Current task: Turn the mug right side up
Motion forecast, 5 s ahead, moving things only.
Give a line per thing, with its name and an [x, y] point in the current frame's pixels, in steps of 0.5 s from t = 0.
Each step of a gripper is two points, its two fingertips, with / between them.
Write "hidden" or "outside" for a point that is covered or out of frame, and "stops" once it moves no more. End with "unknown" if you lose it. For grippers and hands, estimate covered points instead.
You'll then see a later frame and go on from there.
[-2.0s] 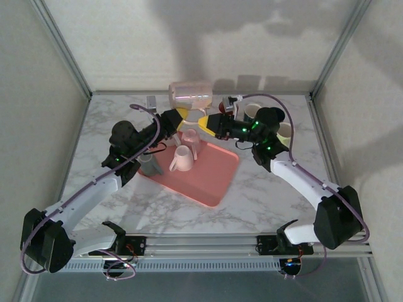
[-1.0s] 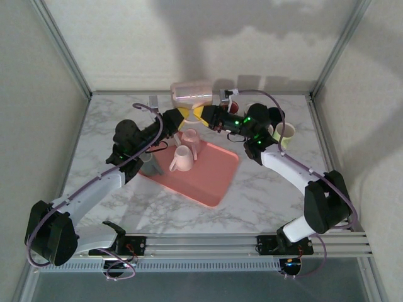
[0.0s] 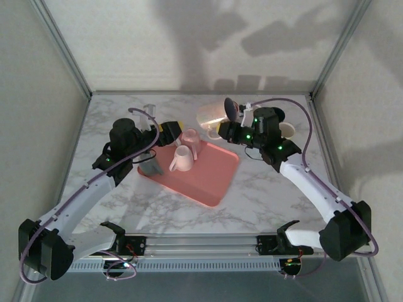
large iridescent pink mug: [216, 116] [230, 127] [240, 136] [237, 135] stops
robot's left gripper: [170, 125]/[181, 123] [165, 129]/[179, 128] [166, 131]/[181, 130] [167, 133]/[182, 132] [168, 133]/[183, 132] [168, 132]/[183, 132] [168, 132]/[182, 131] [164, 135]/[180, 135] [158, 142]/[171, 142] [162, 152]/[174, 159] [165, 161]/[175, 169]
robot's right gripper: [217, 128]/[220, 129] [239, 143]/[243, 143] [245, 148]/[249, 147] [241, 146]/[245, 144] [239, 142]/[243, 141] [238, 143]/[242, 142] [234, 138]/[241, 137] [232, 130]/[243, 128] [231, 139]/[242, 138] [229, 143]/[239, 142] [227, 141]/[236, 140]

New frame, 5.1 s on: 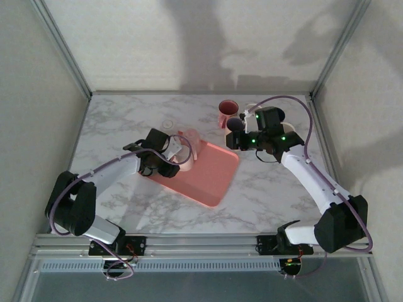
small pale pink mug: [183, 159] [183, 159] [184, 152] [187, 142] [189, 132] [188, 115] [188, 101] [191, 100] [192, 101] [193, 101] [198, 105]
robot's left gripper: [166, 161]/[175, 169] [170, 158]/[177, 164] [173, 161]/[174, 162] [173, 158]/[174, 159] [176, 148]/[177, 149] [180, 122]/[181, 123] [184, 113]/[185, 113] [188, 113]/[189, 112] [190, 115]/[190, 114] [190, 115]/[191, 115] [188, 120]/[193, 117]
robot's right gripper: [227, 141]/[236, 140] [228, 138]/[236, 138] [228, 139]/[237, 139] [229, 141]/[237, 142] [230, 141]/[238, 142] [230, 140]/[236, 141] [225, 133]/[228, 134] [208, 129]/[209, 131] [197, 121]/[197, 123] [193, 116]/[193, 116] [192, 120]/[192, 121]

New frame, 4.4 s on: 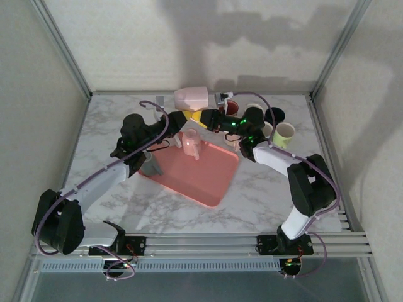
small pale pink mug: [191, 101] [197, 105] [202, 109] [218, 125] [241, 148] [249, 150] [257, 151] [260, 152] [258, 152] stops
robot's left gripper: [190, 115]/[191, 115] [189, 119]/[193, 115] [178, 118]/[184, 116] [171, 125]/[179, 123] [169, 127]/[179, 125] [168, 127]/[178, 126] [169, 129]/[179, 128] [169, 130]/[179, 129] [169, 130]/[179, 129] [167, 131]/[178, 130] [175, 133]/[186, 132]
robot's right gripper: [193, 116]/[193, 117] [192, 119]/[192, 120] [199, 122]/[199, 122] [222, 136]/[223, 136] [243, 161]/[246, 161] [258, 169]/[260, 169] [263, 167]/[266, 167] [259, 164]/[262, 164] [257, 162]/[259, 162] [251, 163]/[260, 163] [247, 155]/[258, 157]

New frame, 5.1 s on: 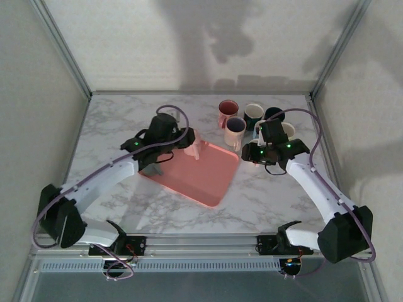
glossy rose pink mug: [191, 143] [191, 143] [191, 143] [191, 143] [192, 142] [193, 137] [196, 127] [193, 126] [190, 123] [193, 121] [197, 113]
robot's left gripper: [180, 135]/[191, 133] [192, 147]/[203, 144] [193, 151]/[202, 149] [193, 152]/[197, 151] [193, 151]/[195, 151] [195, 146]/[198, 146] [197, 136]/[200, 135] [193, 131]/[195, 130] [195, 126]/[195, 126] [197, 125]/[197, 125] [201, 118]/[201, 118]
robot's right gripper: [245, 155]/[256, 156] [247, 152]/[257, 156] [249, 149]/[258, 152] [249, 148]/[258, 152] [249, 148]/[258, 152] [249, 148]/[257, 152] [242, 144]/[250, 148] [235, 139]/[240, 144] [232, 133]/[235, 139] [226, 138]/[230, 143] [218, 128]/[219, 137]

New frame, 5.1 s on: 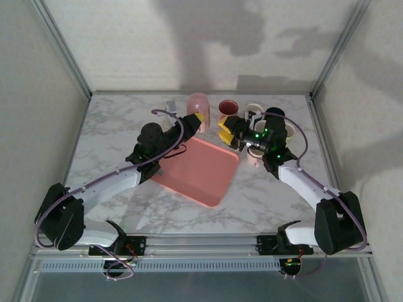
glossy rose pink mug: [198, 111] [201, 96] [203, 90] [205, 84] [206, 84] [206, 86] [204, 95] [213, 110] [242, 127] [271, 141] [289, 155]
robot's left gripper: [202, 116]/[202, 115] [204, 99]/[204, 99] [207, 94]/[207, 94] [208, 90]/[208, 90] [209, 91]/[209, 90] [205, 87]/[205, 87] [205, 104]/[205, 98] [192, 115]/[200, 112] [183, 119]/[194, 123] [192, 128]/[202, 136] [198, 132]/[206, 141]
robot's right gripper: [219, 123]/[219, 132] [222, 109]/[219, 118] [220, 105]/[216, 113] [222, 101]/[217, 109] [219, 96]/[215, 102] [219, 90]/[218, 92] [216, 95]/[216, 96] [220, 107]/[220, 107] [243, 123]/[243, 123] [274, 135]/[274, 135] [288, 147]/[288, 147]

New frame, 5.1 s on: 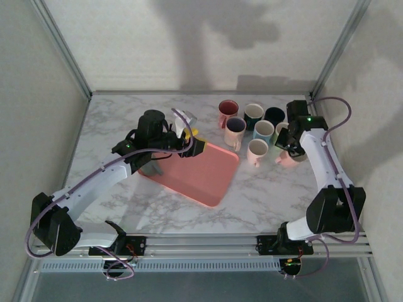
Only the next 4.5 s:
glossy rose pink mug: [291, 157] [286, 157] [282, 158] stops
robot's left gripper: [198, 132]/[206, 142] [196, 131]/[206, 141] [194, 132]/[204, 142] [192, 132]/[202, 141] [179, 125]/[193, 130] [167, 124]/[179, 120] [171, 130]/[182, 126] [174, 129]/[184, 125] [167, 126]/[181, 120] [175, 138]/[186, 132]
robot's right gripper: [287, 148]/[288, 148] [281, 148]/[282, 148] [278, 149]/[281, 150] [277, 148]/[284, 151] [279, 140]/[288, 145] [267, 140]/[277, 143] [261, 139]/[270, 142] [260, 137]/[269, 140] stops

